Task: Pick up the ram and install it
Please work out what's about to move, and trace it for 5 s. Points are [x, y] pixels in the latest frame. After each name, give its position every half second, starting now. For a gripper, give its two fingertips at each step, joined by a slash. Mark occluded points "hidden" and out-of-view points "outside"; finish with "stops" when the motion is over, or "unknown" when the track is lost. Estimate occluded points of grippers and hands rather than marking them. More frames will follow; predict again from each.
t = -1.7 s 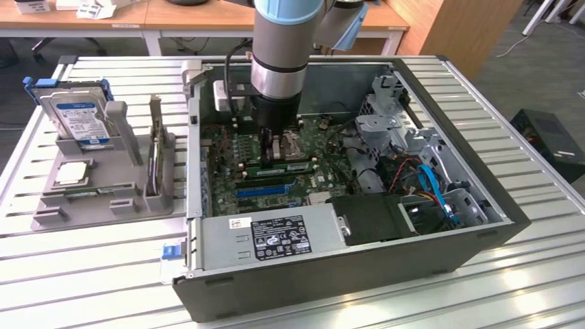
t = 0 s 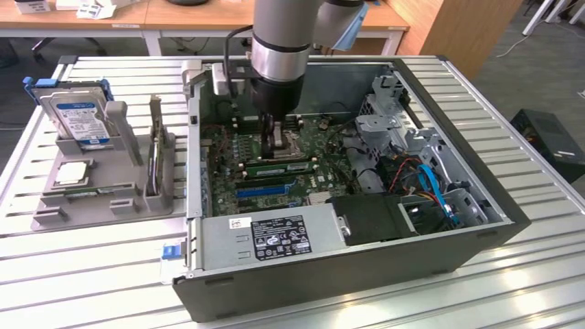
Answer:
black robot gripper: [268, 157]/[268, 154] [268, 153]/[268, 150] [269, 148]/[269, 145] [269, 144]/[269, 141] [269, 140]/[269, 137] [269, 137]/[269, 134] [269, 134]/[269, 131] [270, 132]/[270, 130] [272, 132]/[272, 129] [273, 132]/[273, 129] [276, 132]/[276, 129]

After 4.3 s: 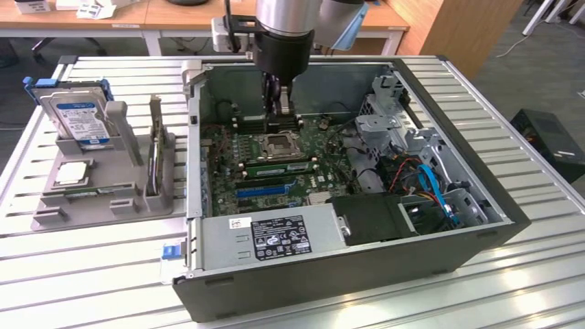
black robot gripper: [272, 132]/[272, 129] [275, 132]/[275, 129] [278, 132]/[278, 129] [282, 132]/[282, 129] [286, 132]/[286, 129] [288, 131]/[288, 129] [290, 131]/[290, 128] stops

